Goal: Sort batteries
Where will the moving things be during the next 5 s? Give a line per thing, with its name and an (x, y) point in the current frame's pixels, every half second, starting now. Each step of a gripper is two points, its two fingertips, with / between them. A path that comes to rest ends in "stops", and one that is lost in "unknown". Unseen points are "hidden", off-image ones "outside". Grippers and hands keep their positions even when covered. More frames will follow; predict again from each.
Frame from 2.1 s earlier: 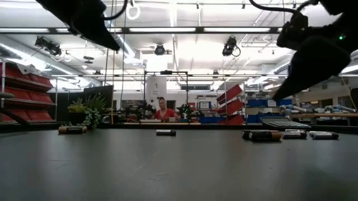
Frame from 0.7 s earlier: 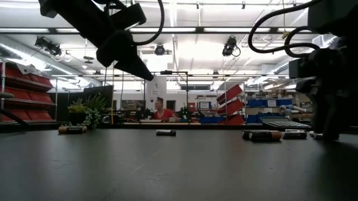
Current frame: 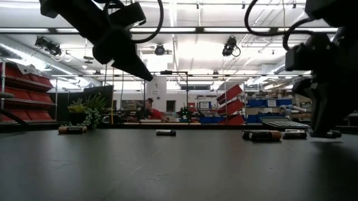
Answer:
black and silver battery: (326, 134) (269, 88) (216, 40) (202, 34) hidden hidden hidden hidden hidden hidden hidden
left gripper: (150, 80)/(152, 78) (174, 71)/(178, 63) (205, 55)/(208, 43) (210, 50)/(213, 43) (140, 62)/(143, 55) (88, 71)/(91, 64) outside outside outside (147, 53)/(150, 45) (157, 73)/(160, 67)
right gripper: (320, 136)/(314, 133) (267, 87)/(264, 84) (214, 40)/(212, 36) (199, 34)/(196, 29) (203, 48)/(201, 42) (203, 62)/(201, 57) (198, 68)/(194, 64) (198, 67)/(195, 62) (198, 65)/(196, 58) (207, 66)/(205, 60) (223, 77)/(220, 73)

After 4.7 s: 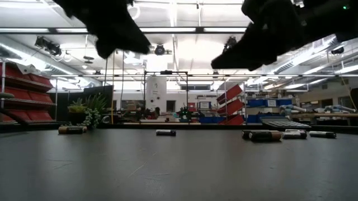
black and copper battery: (265, 136) (265, 136) (265, 136) (265, 136) (271, 137) (273, 137) (254, 112) (234, 87) (215, 63) stops
left gripper: (147, 53)/(150, 45) (164, 87)/(167, 82) (166, 88)/(169, 83) (167, 89)/(171, 84) (168, 87)/(172, 83) (168, 87)/(172, 82) (181, 80)/(184, 75) (193, 74)/(196, 68) (206, 68)/(208, 60) (211, 63)/(212, 56) (207, 65)/(211, 59)
right gripper: (213, 68)/(211, 63) (229, 83)/(227, 79) (249, 106)/(242, 101) (270, 128)/(258, 123) (273, 141)/(262, 135) (274, 141)/(267, 136) (253, 116)/(248, 111) (232, 91)/(228, 86) (211, 66)/(209, 61) stops

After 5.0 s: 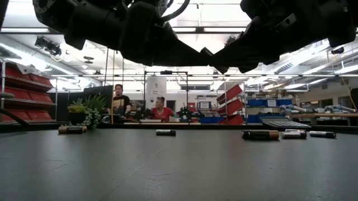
black and copper battery: (214, 60) (214, 64) (215, 65) (211, 72) hidden hidden hidden hidden hidden hidden hidden
left gripper: (207, 65)/(211, 59) (213, 62)/(213, 57) (213, 63)/(214, 58) (211, 74)/(214, 71) outside outside outside (103, 55)/(106, 46) (114, 60)/(118, 52) (134, 69)/(137, 64) (130, 73)/(134, 68)
right gripper: (210, 65)/(209, 60) (210, 65)/(208, 61) (210, 66)/(208, 62) (219, 84)/(216, 80) (218, 93)/(215, 90) (208, 90)/(205, 86) (205, 91)/(203, 88) (243, 94)/(241, 92) outside outside outside

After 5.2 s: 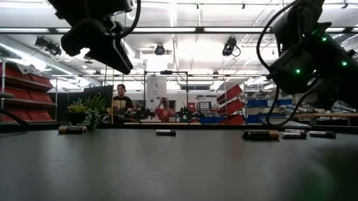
left gripper: (128, 74)/(132, 68) (118, 76)/(124, 70) (116, 77)/(123, 71) (114, 78)/(121, 72) (112, 78)/(120, 72) (110, 77)/(118, 71) (109, 77)/(117, 71) (108, 77)/(116, 71) stops

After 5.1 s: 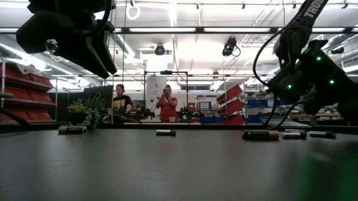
left gripper: (106, 78)/(115, 73) (106, 78)/(115, 73) (102, 76)/(112, 71) (102, 76)/(113, 71) (102, 76)/(113, 71) (105, 74)/(115, 70) (105, 74)/(115, 69) (109, 70)/(118, 66) (117, 65)/(125, 60) (120, 64)/(127, 59) (123, 63)/(129, 57)

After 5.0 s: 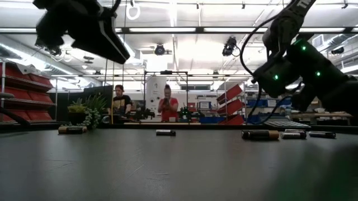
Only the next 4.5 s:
left gripper: (123, 63)/(129, 57) (125, 71)/(130, 64) (142, 50)/(144, 45) (152, 32)/(154, 28) (152, 33)/(154, 27) (150, 38)/(153, 31) stops

